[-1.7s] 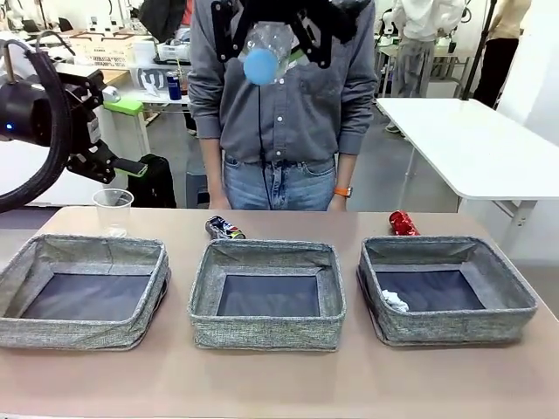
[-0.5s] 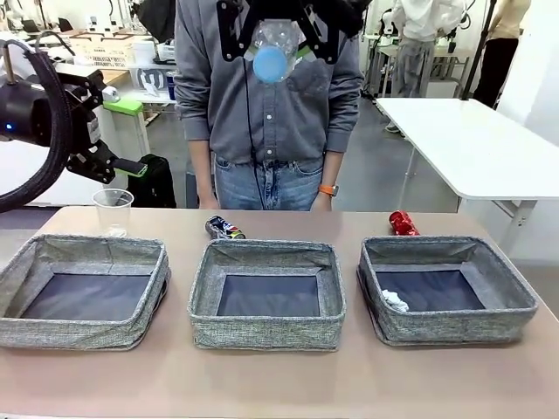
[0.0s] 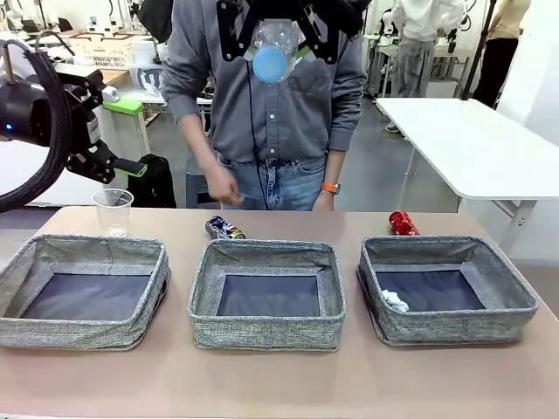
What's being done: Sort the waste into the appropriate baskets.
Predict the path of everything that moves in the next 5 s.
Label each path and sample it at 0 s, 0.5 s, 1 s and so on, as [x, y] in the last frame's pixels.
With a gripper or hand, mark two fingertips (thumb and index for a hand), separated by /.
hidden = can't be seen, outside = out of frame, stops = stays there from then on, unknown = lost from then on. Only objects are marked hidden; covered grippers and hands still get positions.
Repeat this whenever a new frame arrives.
clear plastic bottle with blue cap: [274, 50] [274, 50] [274, 50] [255, 69] [170, 146] [123, 173] [73, 187] [77, 237] [81, 230] [82, 237] [90, 297]
hand on the left: [242, 200]/[234, 204] [177, 208]/[145, 222] [164, 209]/[126, 225] [164, 209]/[126, 225] [164, 210]/[125, 225] [162, 211]/[124, 227] [164, 210]/[127, 226] [164, 211]/[128, 227] [165, 211]/[129, 227] [164, 213]/[128, 229] [167, 210]/[133, 225]
robot's left gripper: [140, 114]/[145, 168] [140, 114]/[145, 168] [140, 114]/[145, 168] [137, 122]/[140, 174] outside outside outside stops
robot's right gripper: [282, 88]/[282, 88] [282, 88]/[282, 88] [282, 88]/[282, 88] [274, 93]/[274, 93] [166, 172]/[166, 172] [126, 190]/[126, 190] [84, 208]/[84, 208] [89, 254]/[89, 254] [98, 242]/[86, 249] [110, 230]/[72, 253] [109, 227]/[69, 251]

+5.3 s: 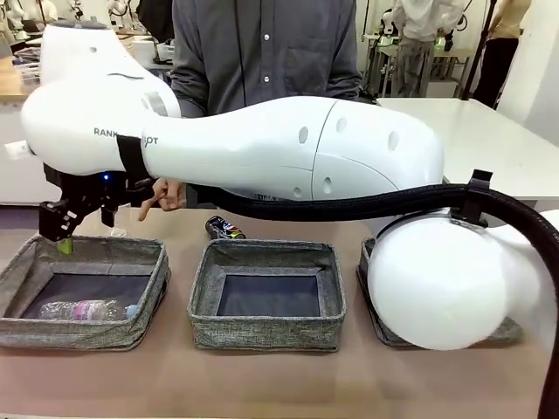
hand on the left: [171, 205]/[140, 220] [200, 207]/[187, 220] [200, 214]/[194, 226] [192, 215]/[187, 227] [206, 216]/[200, 228] [214, 216]/[207, 228] [221, 217]/[214, 229] [227, 217]/[220, 230] [226, 217]/[219, 230] [241, 201]/[225, 221] [255, 186]/[231, 212]
hand on the right: outside [294, 214]/[300, 227] [293, 214]/[299, 227] [293, 215]/[300, 227] [301, 216]/[307, 228] [307, 216]/[312, 228] [313, 217]/[318, 229] stops
robot's left gripper: outside outside outside outside outside/[7, 232] [87, 157]/[104, 216] [105, 172]/[122, 230] stops
robot's right gripper: [109, 224]/[68, 247] [163, 175]/[114, 185] [235, 210]/[181, 215] [238, 215]/[185, 219] [262, 205]/[214, 190] [329, 220]/[315, 174] [381, 229]/[386, 179] [378, 233]/[381, 183] stops

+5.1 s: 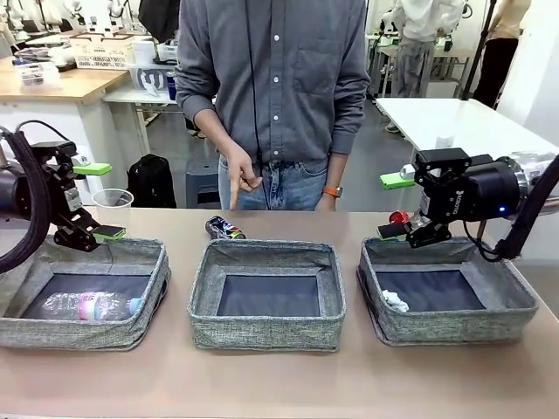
robot's left gripper: [106, 175]/[122, 232] [109, 176]/[123, 232] [179, 194]/[158, 216] [237, 207]/[201, 211] [238, 209]/[203, 211] [220, 208]/[208, 191] [224, 202]/[224, 181] [216, 205]/[227, 183] [186, 207]/[216, 190] [194, 208]/[223, 190] [212, 228]/[239, 211]

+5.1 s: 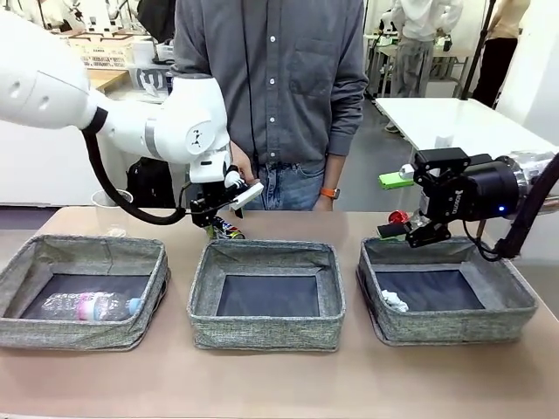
black can with colorful print: [225, 230] [225, 230] [225, 230] [226, 230] [226, 230] [229, 228] [224, 210] [221, 198] [226, 199] [231, 199] [236, 200]
hand on the left: [259, 182]/[233, 211] [259, 182]/[233, 211] [259, 182]/[233, 211] [259, 182]/[233, 211] [259, 181]/[233, 211] [259, 181]/[233, 211] [253, 185]/[240, 203] [242, 192]/[237, 202] [230, 198]/[224, 209] [217, 204]/[212, 216] [205, 211]/[199, 223]
hand on the right: [312, 218]/[317, 230] [312, 218]/[317, 230] [313, 218]/[318, 230] [313, 218]/[318, 230] [313, 218]/[318, 230] [313, 218]/[318, 230] [310, 218]/[315, 230] [306, 217]/[311, 229] [302, 215]/[308, 228] [299, 214]/[304, 226] [295, 213]/[300, 225]
robot's left gripper: [212, 233]/[240, 216] [208, 242]/[235, 226] [209, 244]/[235, 228] [223, 240]/[228, 237] [224, 240]/[227, 238] [219, 243]/[230, 236] [227, 211]/[235, 202] [189, 215]/[199, 206] [216, 223]/[225, 215] [227, 219]/[234, 211] [227, 219]/[234, 211]

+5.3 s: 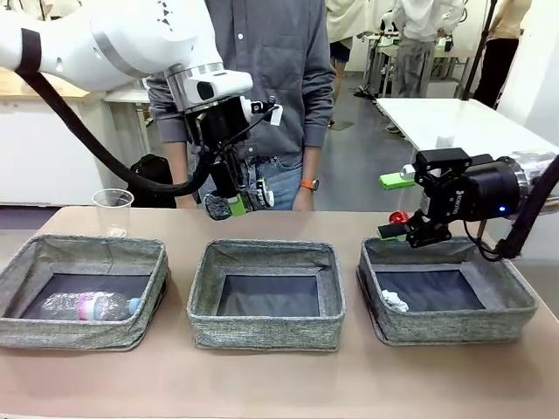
black can with colorful print: [238, 200] [237, 198] [239, 196] [240, 195] [241, 190] [239, 180] [246, 159] [257, 132] [269, 106] [269, 84] [280, 62]
hand on the left: [197, 215]/[191, 227] [207, 215]/[201, 227] [210, 215]/[204, 227] [212, 215]/[207, 228] [214, 216]/[209, 228] [215, 216]/[209, 228] stops
hand on the right: [293, 212]/[298, 224] [299, 212]/[305, 224] [301, 212]/[307, 225] [303, 213]/[309, 225] [304, 213]/[310, 225] [304, 213]/[310, 225] [304, 213]/[310, 225] [303, 213]/[310, 225] [303, 213]/[309, 225] [306, 214]/[312, 226] [307, 215]/[314, 227]
robot's left gripper: [241, 214]/[244, 207] [242, 211]/[239, 207] [242, 211]/[239, 207] [243, 211]/[238, 207] [258, 197]/[251, 192] [271, 191]/[254, 188] [273, 144]/[248, 146] [305, 107]/[277, 111] [298, 114]/[271, 118] [291, 96]/[262, 103] [302, 74]/[273, 83]

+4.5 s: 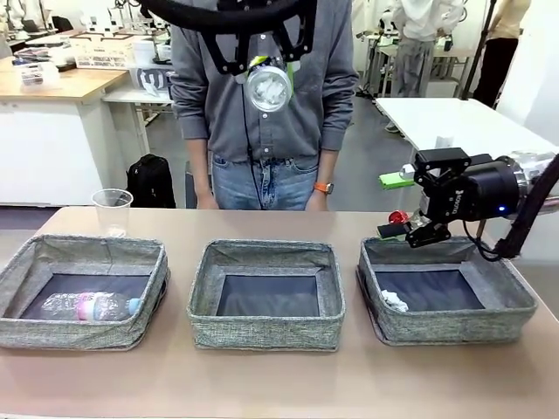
black can with colorful print: [269, 84] [280, 62] [280, 63] [280, 64] [280, 64] [280, 64] [273, 104] [259, 191] [254, 235] [256, 257] [258, 282]
hand on the left: [219, 216]/[213, 228] [219, 216]/[213, 228] [220, 216]/[214, 228] [221, 216]/[215, 228] [250, 192]/[238, 198] [265, 202]/[248, 220] [268, 206]/[248, 228] [268, 206]/[247, 229] [267, 206]/[247, 230] stops
robot's left gripper: [291, 96]/[262, 103] [302, 74]/[273, 83] [302, 76]/[273, 84] [302, 76]/[273, 84] [302, 76]/[273, 84] [302, 76]/[273, 84] [292, 109]/[265, 114] [272, 200]/[250, 204] [266, 248]/[246, 250] [269, 244]/[247, 245] [280, 240]/[238, 242]

